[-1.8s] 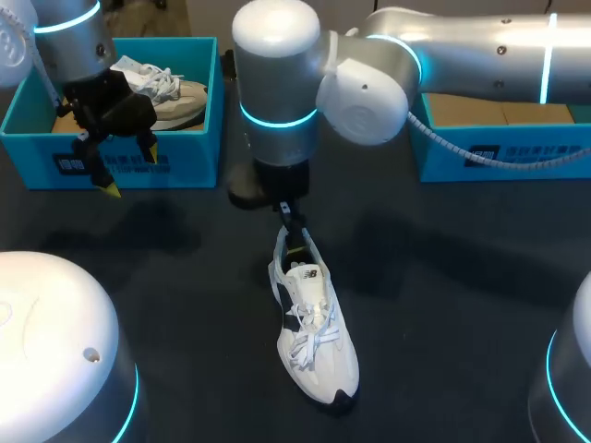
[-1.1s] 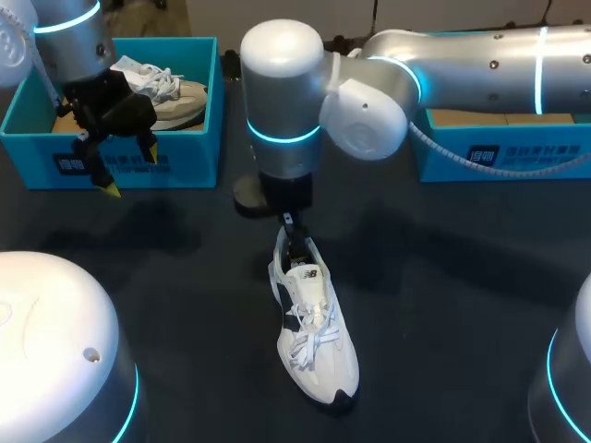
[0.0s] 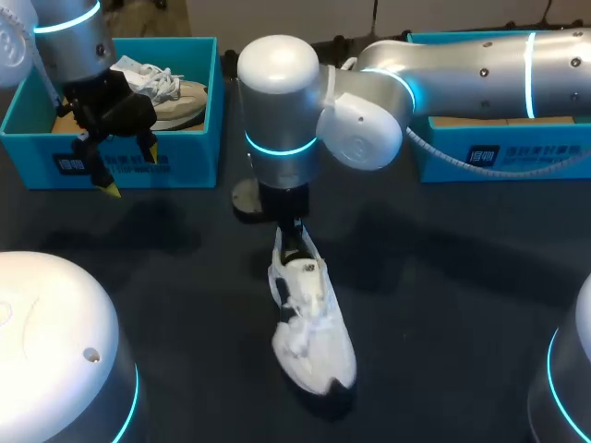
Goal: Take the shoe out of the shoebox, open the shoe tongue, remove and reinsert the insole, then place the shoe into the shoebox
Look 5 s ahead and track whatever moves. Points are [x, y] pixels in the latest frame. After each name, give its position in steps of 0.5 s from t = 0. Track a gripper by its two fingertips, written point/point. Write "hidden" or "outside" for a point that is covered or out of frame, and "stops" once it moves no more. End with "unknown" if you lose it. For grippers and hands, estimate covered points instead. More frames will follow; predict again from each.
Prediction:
white sneaker with black logo: [312, 312] [327, 279] [355, 226] [368, 209] [423, 147] [470, 90] [489, 57] [540, 37] [565, 44] [570, 54] [560, 59]
robot's right gripper: [291, 249]/[289, 241] [312, 206]/[310, 199] [331, 151]/[330, 144] [341, 139]/[339, 132] [388, 71]/[385, 64] [450, 12]/[447, 5] outside outside outside [553, 6]/outside [573, 15]/[574, 9]

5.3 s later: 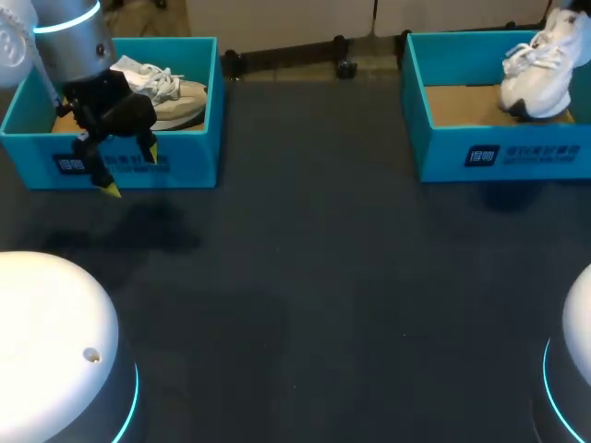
white sneaker with black logo: [549, 57] [541, 49] [534, 40] [526, 45] [521, 64] [514, 79] [513, 89] [519, 90] [517, 95] [517, 104] [517, 114]
robot's right gripper: [586, 18]/[589, 13] outside outside outside outside [587, 74]/outside [589, 88]/outside outside outside [589, 103]/outside [589, 112]/outside

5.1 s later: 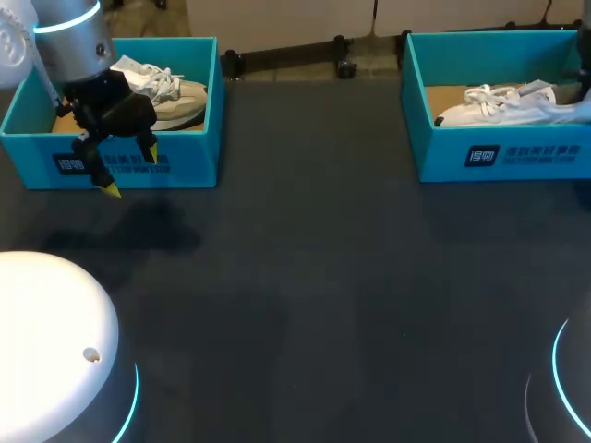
white sneaker with black logo: [517, 116] [516, 125] [517, 128] stops
robot's left gripper: [149, 164]/[118, 194] [149, 164]/[118, 194] [149, 164]/[118, 194] [149, 164]/[118, 194] [149, 164]/[118, 194] [149, 164]/[118, 194] [149, 164]/[118, 194] [149, 164]/[118, 194] [149, 164]/[118, 194] [143, 149]/[109, 179] [93, 104]/[47, 122]
robot's right gripper: [589, 114]/outside [587, 126]/outside [583, 134]/[589, 133] [581, 139]/[588, 138] [574, 138]/[589, 137] [565, 128]/outside [560, 98]/outside [555, 75]/outside [556, 95]/outside stops

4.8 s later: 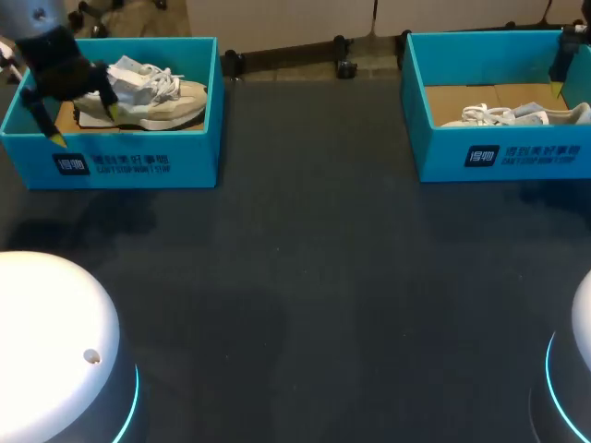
robot's left gripper: [109, 119]/[66, 143] [79, 86]/[34, 104] [75, 82]/[29, 89] [70, 67]/[28, 71] [80, 58]/[39, 60] [91, 71]/[51, 72] [95, 81]/[57, 80] [97, 90]/[62, 89] [96, 96]/[61, 96] [92, 101]/[68, 101] [82, 102]/[74, 102]

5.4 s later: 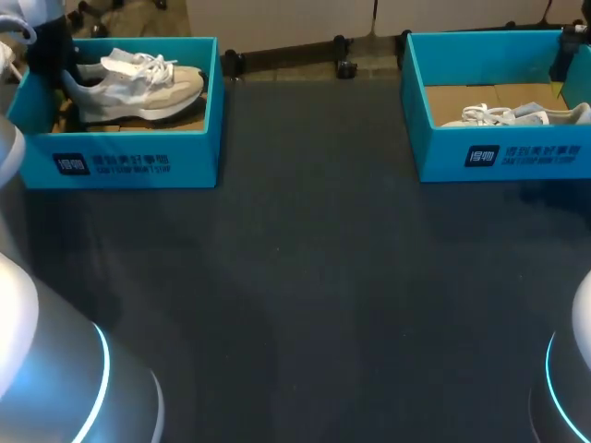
beige and white sneaker: [133, 89] [126, 60] [118, 32] [111, 4] [145, 37] [172, 76] [195, 110] [234, 143] [270, 171] [297, 191] [318, 207]
robot's left gripper: [76, 96]/[68, 96] [67, 70]/[59, 70] [44, 33]/[35, 34] [41, 15]/[32, 15] [75, 54]/[65, 54] [94, 92]/[83, 92] [112, 123]/[101, 123] [146, 152]/[134, 151] [178, 173]/[167, 173] [204, 193]/[192, 193] [232, 215]/[221, 215]

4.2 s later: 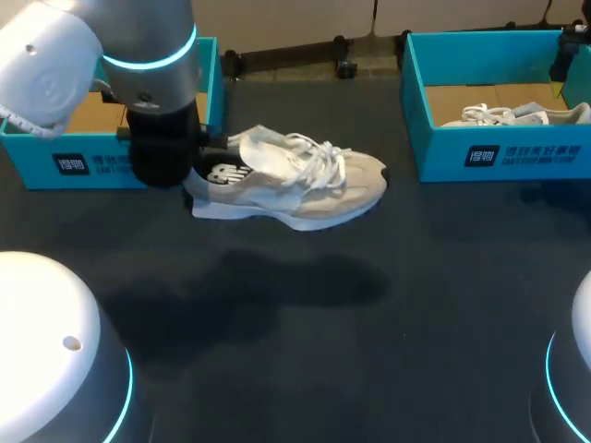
beige and white sneaker: [284, 181] [306, 197] [327, 214] [334, 237] [343, 258] [352, 272] [356, 279] [360, 285] stops
robot's left gripper: [190, 181]/[178, 180] [214, 201]/[203, 200] [235, 214]/[224, 213] [241, 236]/[231, 236] [258, 262]/[248, 262] [270, 277]/[260, 276] [276, 282]/[267, 282] [292, 280]/[260, 278] [306, 256]/[254, 266] [296, 237]/[248, 263] [287, 235]/[239, 264]

